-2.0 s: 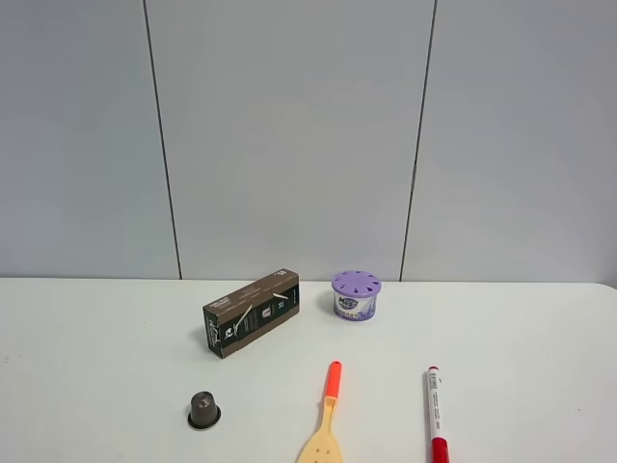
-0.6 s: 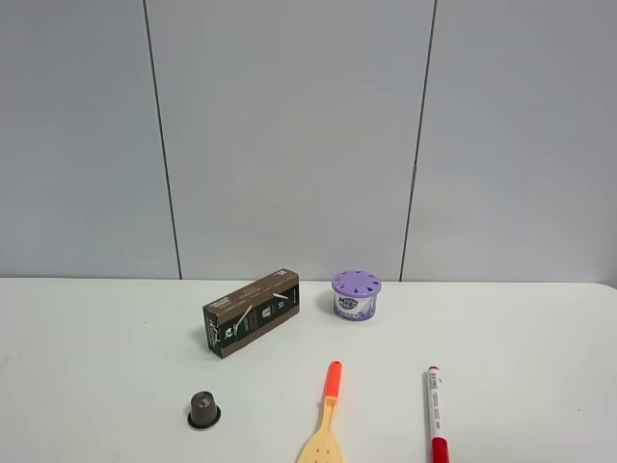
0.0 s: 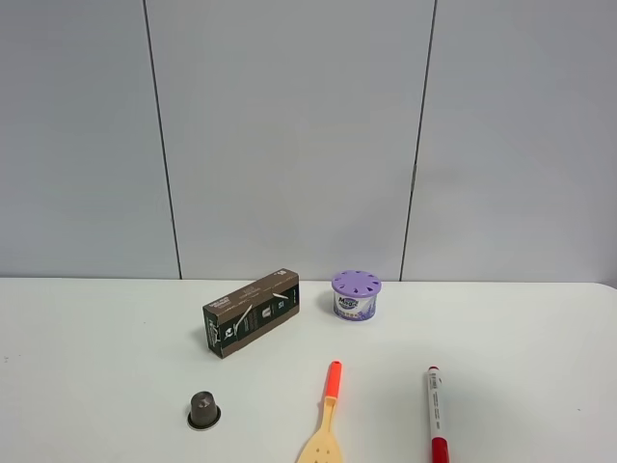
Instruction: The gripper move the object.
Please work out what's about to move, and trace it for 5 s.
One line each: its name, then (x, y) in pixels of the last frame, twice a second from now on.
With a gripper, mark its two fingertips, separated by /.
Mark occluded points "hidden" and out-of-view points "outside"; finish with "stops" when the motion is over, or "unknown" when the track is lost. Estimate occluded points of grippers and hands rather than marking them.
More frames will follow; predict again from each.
black robot gripper: outside (579, 223)/(615, 235) (528, 264)/(603, 279) (496, 291)/(566, 314) (442, 316)/(505, 337) (423, 330)/(493, 357) (487, 353)/(573, 380) (505, 405)/(598, 430) (444, 390)/(524, 411) (430, 387)/(509, 405) (419, 391)/(496, 403)

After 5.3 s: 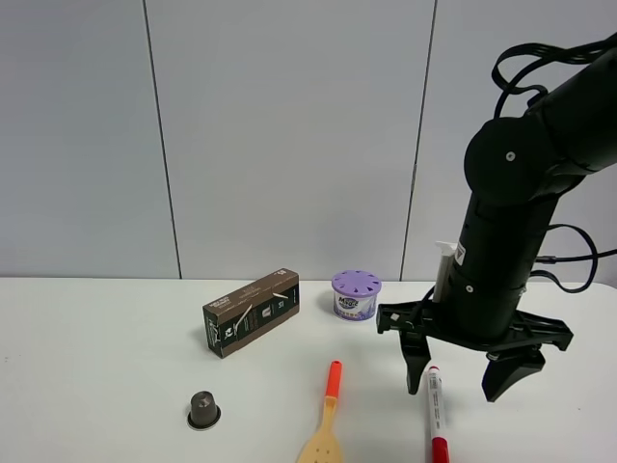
white marker with red cap: (438, 419) (438, 419) (438, 419) (438, 419) (438, 419) (438, 419) (438, 419) (446, 421) (446, 395) (434, 373) (372, 352)
black robot gripper: (413, 394)/(490, 401) (420, 381)/(494, 390) (420, 385)/(491, 395) (413, 402)/(483, 412) (410, 404)/(480, 414) (409, 406)/(478, 418) (422, 411)/(470, 419) (434, 412)/(460, 416) (432, 377)/(453, 381) (419, 350)/(439, 354) (357, 329)/(377, 332)

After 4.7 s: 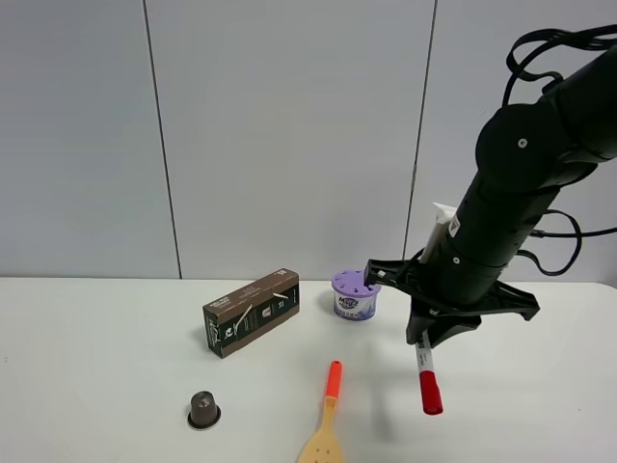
white marker with red cap: (426, 367) (330, 341) (289, 353) (285, 376) (278, 386) (275, 388) (276, 395) (275, 399) (268, 399) (262, 400) (262, 400)
black robot gripper: (411, 343)/(431, 347) (316, 319)/(335, 321) (275, 333)/(295, 335) (271, 358)/(291, 360) (265, 369)/(285, 370) (263, 371)/(283, 372) (263, 378)/(283, 378) (254, 376)/(294, 378) (239, 351)/(315, 358) (266, 258)/(343, 258) (368, 193)/(436, 193)

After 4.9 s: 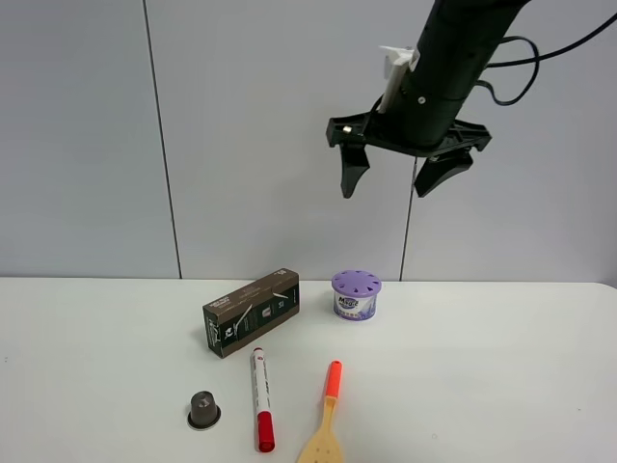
black robot gripper: (347, 198)/(420, 197) (477, 168)/(519, 172) (606, 138)/(615, 147) outside outside outside outside outside outside outside outside

